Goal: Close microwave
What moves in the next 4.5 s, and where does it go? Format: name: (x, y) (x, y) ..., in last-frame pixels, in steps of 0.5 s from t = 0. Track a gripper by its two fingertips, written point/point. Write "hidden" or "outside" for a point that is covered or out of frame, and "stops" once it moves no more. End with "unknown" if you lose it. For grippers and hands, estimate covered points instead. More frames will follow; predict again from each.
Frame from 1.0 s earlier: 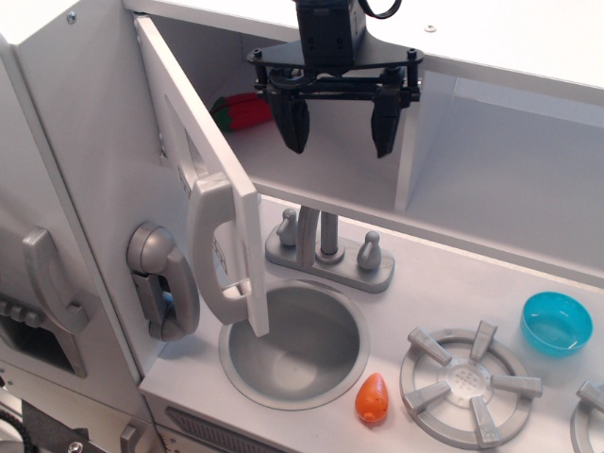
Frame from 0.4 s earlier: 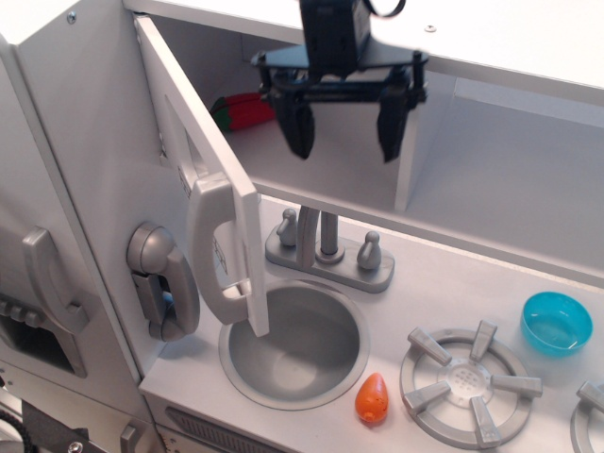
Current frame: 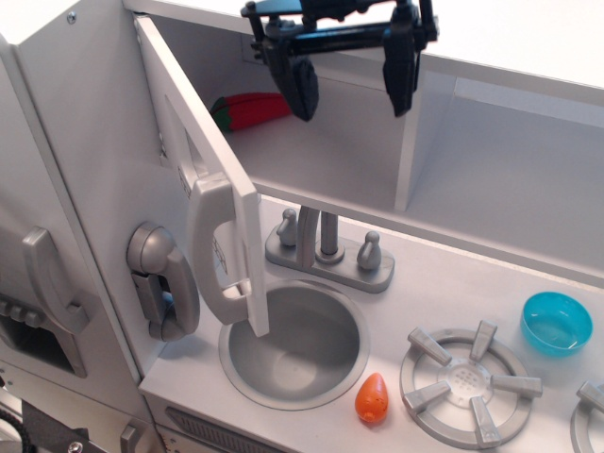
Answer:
white microwave door: (201, 174) (201, 174) (201, 174) (203, 173) (210, 170) (248, 148) (275, 126) (280, 116) stops
black robot gripper: (308, 120)/(399, 116) (239, 119)/(335, 118) (114, 138)/(194, 143) (68, 173)/(139, 186) (123, 205)/(197, 225) (197, 184)/(276, 198) (259, 153)/(338, 157) (279, 151)/(351, 156) (274, 169)/(348, 176) (205, 176)/(284, 185)

